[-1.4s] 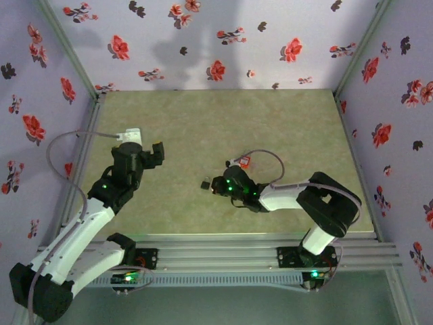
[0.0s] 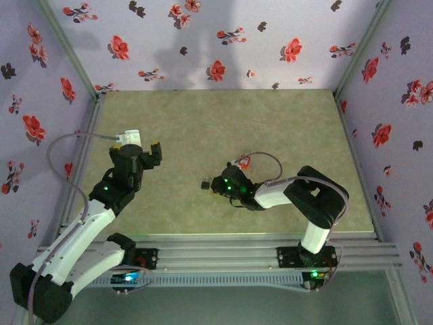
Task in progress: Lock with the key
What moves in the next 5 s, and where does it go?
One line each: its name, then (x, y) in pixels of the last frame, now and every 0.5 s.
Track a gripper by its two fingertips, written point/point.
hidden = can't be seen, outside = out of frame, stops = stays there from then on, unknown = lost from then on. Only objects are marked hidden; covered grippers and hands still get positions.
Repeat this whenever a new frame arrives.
robot's left gripper: (124, 145)/(152, 142) (123, 145)/(151, 142) (123, 145)/(151, 142) (122, 146)/(151, 143) (124, 150)/(152, 148) (125, 154)/(152, 152) (124, 157)/(150, 155) (122, 157)/(149, 153) (119, 157)/(145, 153) (112, 156)/(137, 150) (112, 154)/(137, 149)
robot's right gripper: (214, 182)/(216, 183) (211, 181)/(219, 183) (204, 169)/(224, 170) (220, 156)/(245, 153) (264, 153)/(292, 152) (284, 153)/(312, 156) (298, 154)/(324, 159) (298, 155)/(324, 160) (298, 155)/(323, 160) (295, 149)/(319, 154) (295, 147)/(319, 153)

